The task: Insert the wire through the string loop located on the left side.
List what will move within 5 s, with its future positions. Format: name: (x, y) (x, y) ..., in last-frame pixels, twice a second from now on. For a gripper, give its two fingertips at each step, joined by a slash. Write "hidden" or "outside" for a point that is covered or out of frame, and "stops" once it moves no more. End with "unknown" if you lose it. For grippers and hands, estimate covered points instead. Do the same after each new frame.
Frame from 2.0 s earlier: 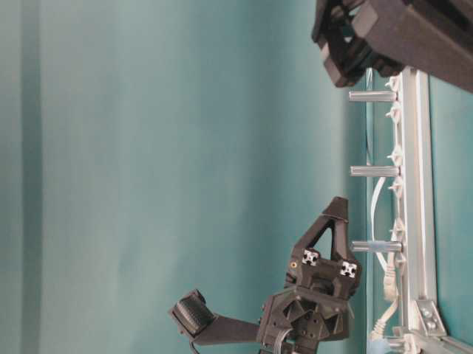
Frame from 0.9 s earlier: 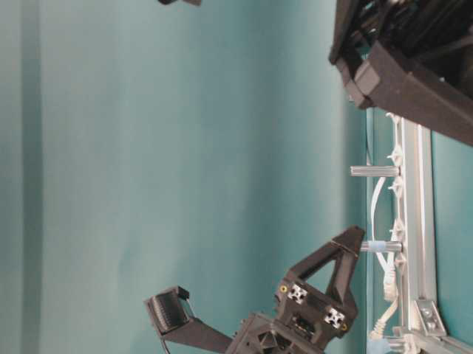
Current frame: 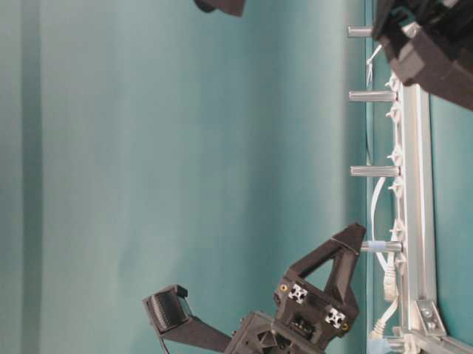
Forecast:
left gripper: (362, 226)/(358, 224) (357, 240)/(353, 238) (352, 286)/(343, 284) (351, 313)/(341, 309) (353, 334)/(341, 328) (351, 340)/(338, 334) (351, 340)/(338, 334) (353, 342)/(340, 334) (356, 343)/(342, 335) (357, 344)/(343, 335) (358, 353)/(344, 342)

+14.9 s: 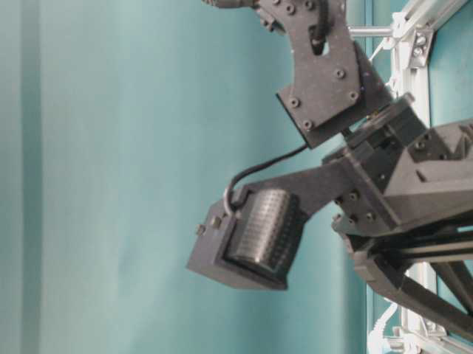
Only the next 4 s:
right gripper: outside outside outside outside outside (392, 304)/(461, 326) (351, 248)/(403, 261) (332, 221)/(378, 232) (313, 193)/(352, 203)

